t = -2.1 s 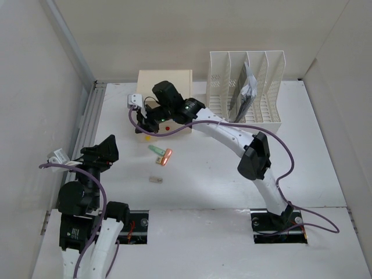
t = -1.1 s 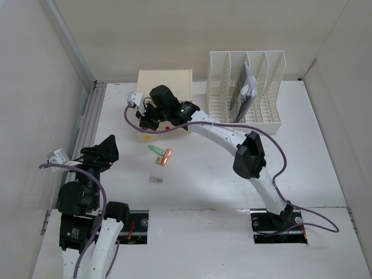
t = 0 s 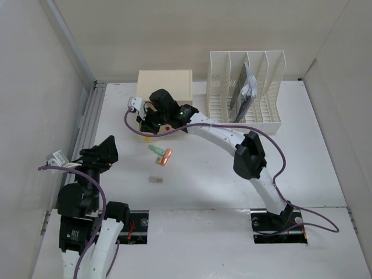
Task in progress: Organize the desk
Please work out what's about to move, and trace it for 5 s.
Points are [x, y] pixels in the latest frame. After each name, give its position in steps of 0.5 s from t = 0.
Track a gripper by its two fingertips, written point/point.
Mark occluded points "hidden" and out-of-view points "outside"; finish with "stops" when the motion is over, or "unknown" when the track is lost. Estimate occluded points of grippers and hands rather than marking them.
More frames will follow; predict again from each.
small drawer with yellow knob: [148, 131] [148, 131] [148, 127] [149, 120] [149, 118] [149, 118] [149, 118] hidden hidden hidden hidden
robot's left gripper: [96, 145]/[111, 135] [96, 145]/[111, 135] [96, 145]/[111, 135] [96, 145]/[111, 135] [96, 147]/[111, 137] [124, 139]/[128, 136] [157, 140]/[164, 135] [167, 127]/[173, 122] [172, 116]/[176, 113] [172, 119]/[176, 116] [173, 122]/[176, 119]
robot's right gripper: [140, 131]/[140, 131] [139, 141]/[139, 141] [150, 130]/[150, 130] [154, 120]/[154, 120] [155, 123]/[155, 122] [182, 114]/[182, 114] [211, 96]/[218, 87] [210, 103]/[215, 93] stops

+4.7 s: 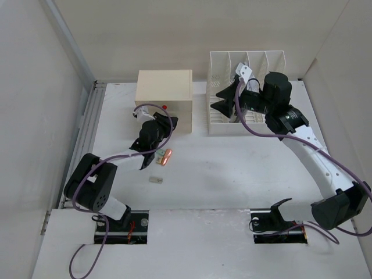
drawer with blue knob: [174, 118] [174, 118] [174, 120] [173, 127] stops
robot's left gripper: [173, 121]/[176, 118] [174, 119]/[176, 117] [173, 124]/[175, 122] [168, 142]/[176, 135] [167, 141]/[168, 140] [117, 133]/[134, 131] [108, 142]/[127, 139] [106, 142]/[124, 140] [105, 143]/[123, 140] stops
robot's right gripper: [211, 104]/[215, 95] [211, 105]/[216, 96] [211, 105]/[216, 96] [210, 107]/[215, 97] [201, 125]/[201, 119] [167, 174]/[165, 167] [156, 182]/[156, 174] [155, 182]/[155, 176] [155, 173]/[155, 172] [155, 137]/[155, 135] [172, 117]/[174, 113]

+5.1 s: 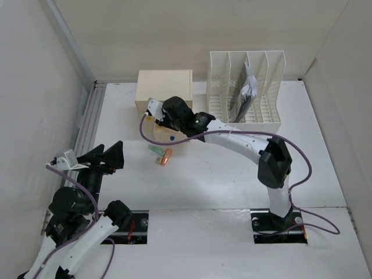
small tan eraser: [159, 160] [159, 160] [159, 160] [159, 160] [159, 161] [159, 165] [157, 171] hidden hidden hidden hidden
robot's right gripper: [170, 120]/[173, 113] [160, 131]/[160, 130] [159, 158]/[159, 158] [160, 157]/[160, 157] [158, 154]/[158, 154] [159, 162]/[159, 162] [154, 168]/[153, 160] [158, 177]/[155, 167] stops

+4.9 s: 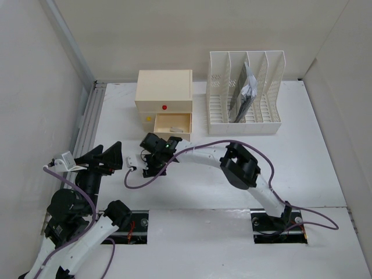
drawer with blue knob: [173, 127] [173, 127] [173, 127] [173, 127] [173, 127] [173, 127] [173, 127] [174, 123] [174, 118] stops
robot's left gripper: [101, 144]/[118, 141] [100, 145]/[118, 142] [100, 145]/[117, 142] [100, 145]/[117, 142] [100, 145]/[117, 142] [101, 145]/[118, 142] [101, 145]/[118, 142] [101, 145]/[118, 142] [101, 145]/[118, 142] [142, 142]/[145, 141] [161, 141]/[170, 136]
robot's right gripper: [156, 176]/[153, 167] [157, 176]/[155, 167] [155, 176]/[154, 170] [154, 158]/[153, 151] [167, 127]/[168, 120] [172, 121]/[172, 120] [166, 137]/[166, 137] [171, 128]/[171, 128] [175, 115]/[175, 115] [179, 114]/[186, 96] [204, 87]/[219, 70]

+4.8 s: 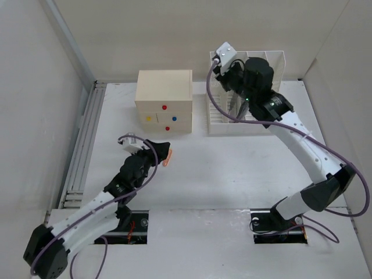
wide drawer with red knob: [167, 128] [167, 128] [167, 128] [167, 128] [167, 128] [167, 128] [167, 130] [166, 134] [167, 138] stops
robot's left gripper: [158, 147]/[167, 142] [159, 135]/[163, 131] [163, 131]/[167, 128] [164, 126]/[167, 123] [164, 132]/[167, 128] [168, 129]/[170, 127] [167, 130]/[169, 128] [166, 140]/[168, 138] [168, 150]/[170, 148] [171, 151]/[171, 151] [172, 151]/[173, 149]
robot's right gripper: [214, 71]/[216, 68] [204, 85]/[205, 82] [202, 86]/[204, 84] [202, 87]/[203, 84] [202, 85]/[204, 82] [202, 86]/[204, 84] [201, 87]/[203, 85] [200, 89]/[201, 86] stops

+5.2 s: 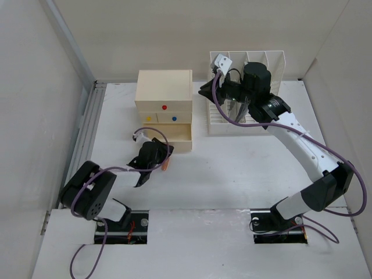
green highlighter: hidden hidden [155, 155] [155, 155] hidden hidden hidden hidden [148, 151] hidden hidden
robot's left gripper: [169, 149]/[172, 146] [164, 146]/[169, 142] [122, 125]/[130, 122] [108, 142]/[128, 138] [94, 144]/[113, 139] stops
robot's right gripper: [198, 91]/[199, 88] [194, 97]/[197, 91] [189, 128]/[188, 120] [166, 163]/[164, 157] [156, 158]/[156, 152] [156, 160]/[157, 153] [154, 160]/[157, 152] [154, 162]/[155, 158] [150, 156]/[151, 152] [159, 132]/[160, 128] [164, 137]/[165, 131]

